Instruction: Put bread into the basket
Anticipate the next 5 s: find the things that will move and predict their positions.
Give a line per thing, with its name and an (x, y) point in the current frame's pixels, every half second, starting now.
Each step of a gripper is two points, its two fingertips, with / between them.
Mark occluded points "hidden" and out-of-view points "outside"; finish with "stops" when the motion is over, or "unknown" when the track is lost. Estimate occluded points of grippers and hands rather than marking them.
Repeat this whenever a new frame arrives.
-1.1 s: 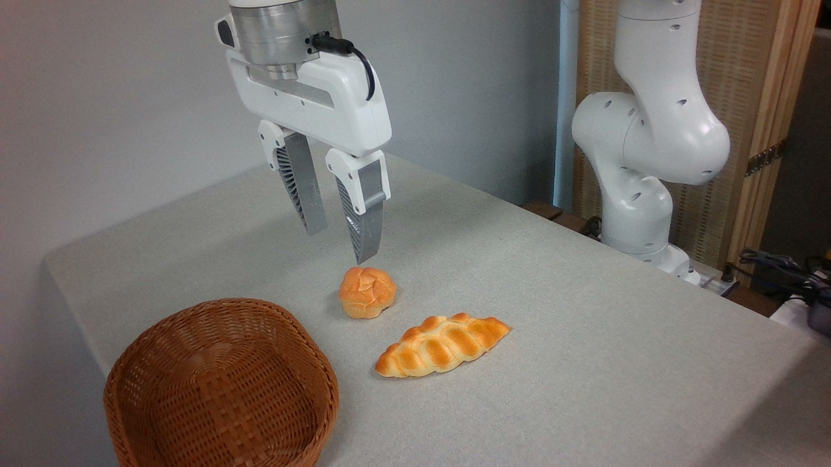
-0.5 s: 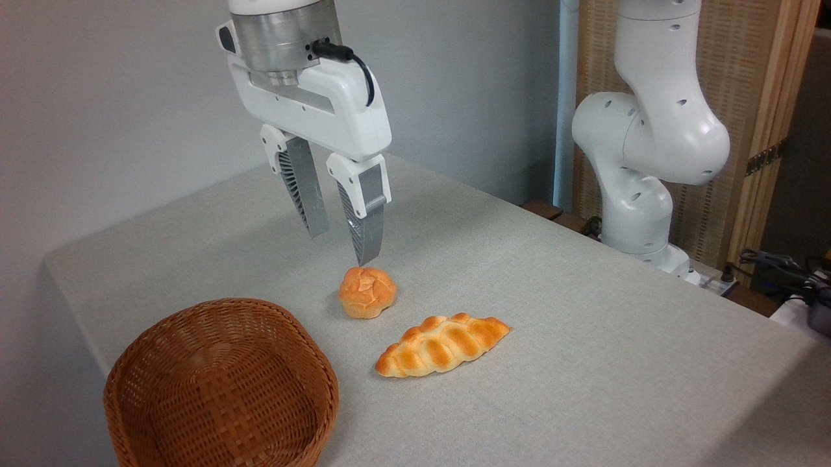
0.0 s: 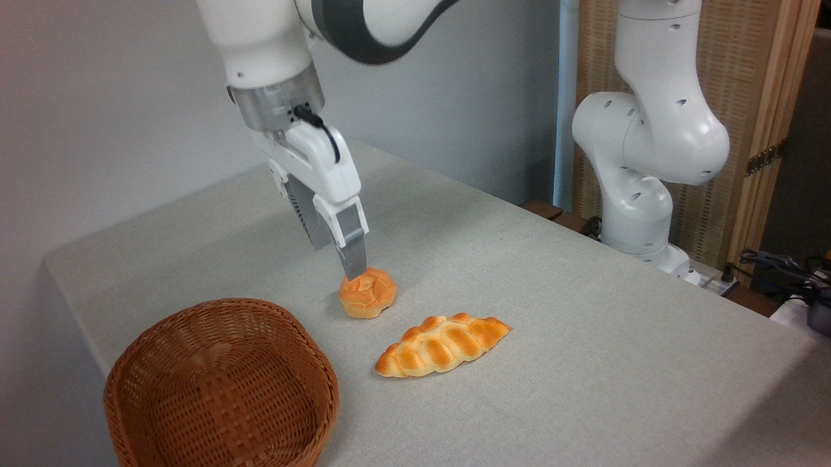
round bread roll: (367, 293) (367, 293) (368, 293) (372, 293) (374, 293) (374, 293) (373, 293) (372, 292) (354, 282) (312, 284) (249, 317)
robot gripper with gray fingers: (323, 246)/(358, 276) (329, 254)/(361, 285) (337, 262)/(366, 294) (348, 271)/(376, 301) (355, 277)/(380, 304) (357, 279)/(378, 301) (360, 283)/(375, 298) (361, 284)/(373, 295) (344, 271)/(354, 281) (303, 269)/(312, 279) (240, 301)/(249, 313)

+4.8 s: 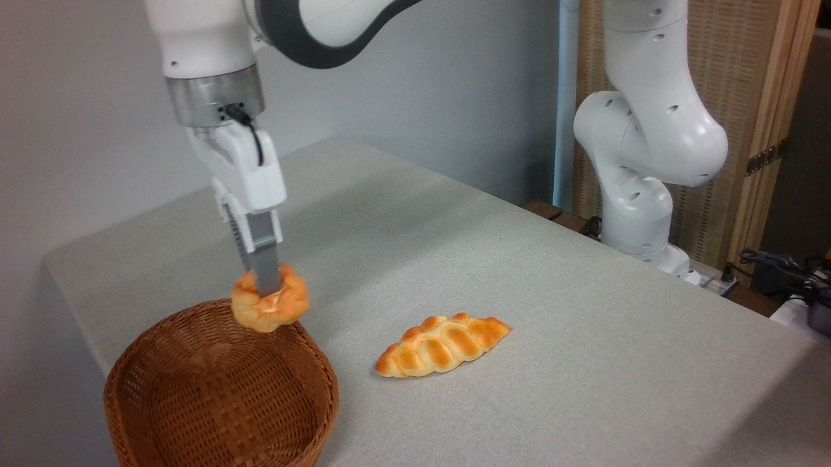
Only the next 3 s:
round bread roll: (270, 298) (225, 338) (214, 347) stops
robot gripper with gray fingers: (260, 282)/(270, 293) (216, 322)/(226, 335) (201, 328)/(216, 344) (196, 308)/(229, 337) (235, 254)/(284, 281) (309, 236)/(355, 264) (308, 221)/(354, 249)

